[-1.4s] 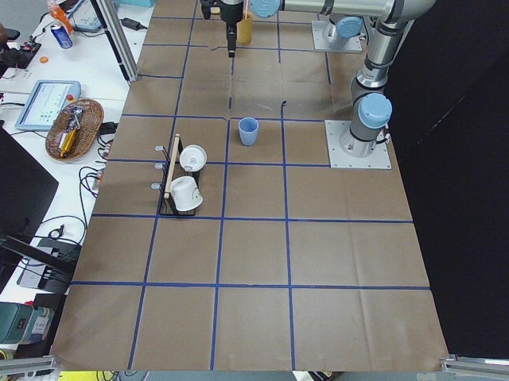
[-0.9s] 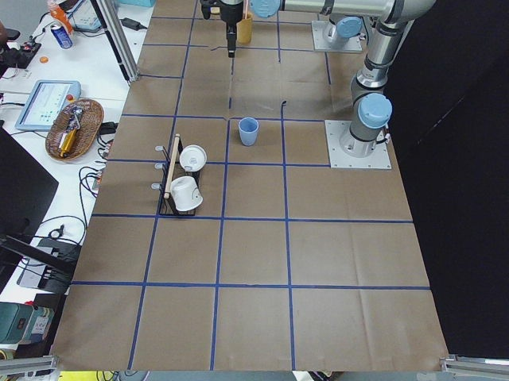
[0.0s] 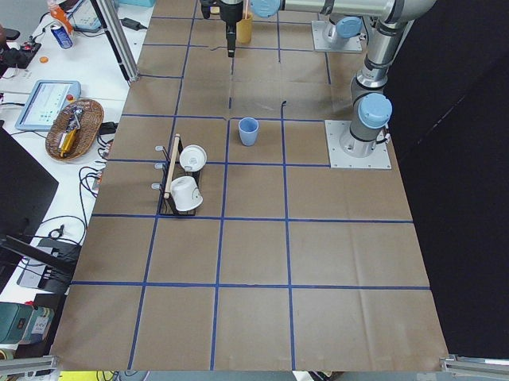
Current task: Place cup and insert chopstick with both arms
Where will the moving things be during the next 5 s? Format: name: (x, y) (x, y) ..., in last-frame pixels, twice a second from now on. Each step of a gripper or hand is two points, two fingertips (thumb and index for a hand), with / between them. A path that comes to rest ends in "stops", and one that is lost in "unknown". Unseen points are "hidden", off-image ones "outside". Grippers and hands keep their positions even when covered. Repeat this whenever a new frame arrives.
pink chopstick: (246, 17) (246, 17) (246, 17) (246, 16) (246, 14) (246, 12) (246, 9) (246, 7) (246, 6) (246, 5) hidden
human hand: (2, 47)/(6, 43) (2, 47)/(8, 41) (3, 46)/(11, 39) (4, 47)/(13, 40) (4, 52)/(13, 51) (4, 56)/(14, 60) stops
robot's right gripper: outside outside outside outside outside outside outside outside (253, 2)/outside (250, 2)/outside outside

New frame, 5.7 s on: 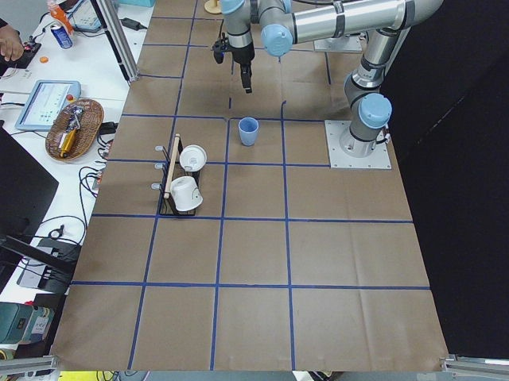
light blue cup: (248, 132) (248, 132) (248, 132) (247, 129) (243, 123) (240, 117) (231, 87) (229, 77) (230, 73) stops
robot's left gripper: (249, 93)/(250, 77) (251, 116)/(252, 100) (249, 123)/(250, 108) (253, 127)/(254, 113) (252, 122)/(252, 119) (243, 110)/(243, 109) (232, 78)/(232, 77) (231, 61)/(231, 61) (233, 63)/(233, 62) (234, 60)/(234, 51) (240, 50)/(240, 36)

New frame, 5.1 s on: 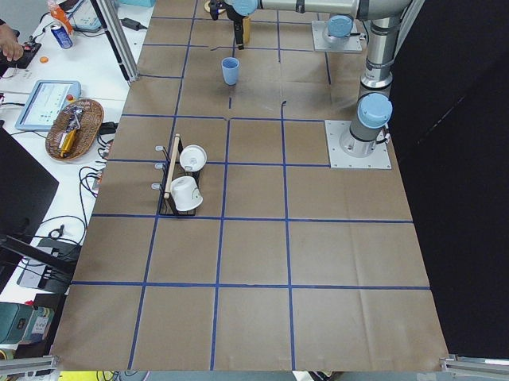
pink chopstick: hidden hidden hidden hidden (231, 41) (231, 47) (231, 54) (233, 59) (234, 63) stops
robot's left gripper: (242, 50)/(242, 35) (246, 57)/(246, 41) (243, 58)/(244, 43) stops
robot's right gripper: outside outside outside outside (247, 6)/(246, 5) (244, 15)/(243, 14) (244, 23)/(243, 22) (243, 28)/(241, 26) (240, 28)/(232, 19) (234, 12)/(229, 0) outside

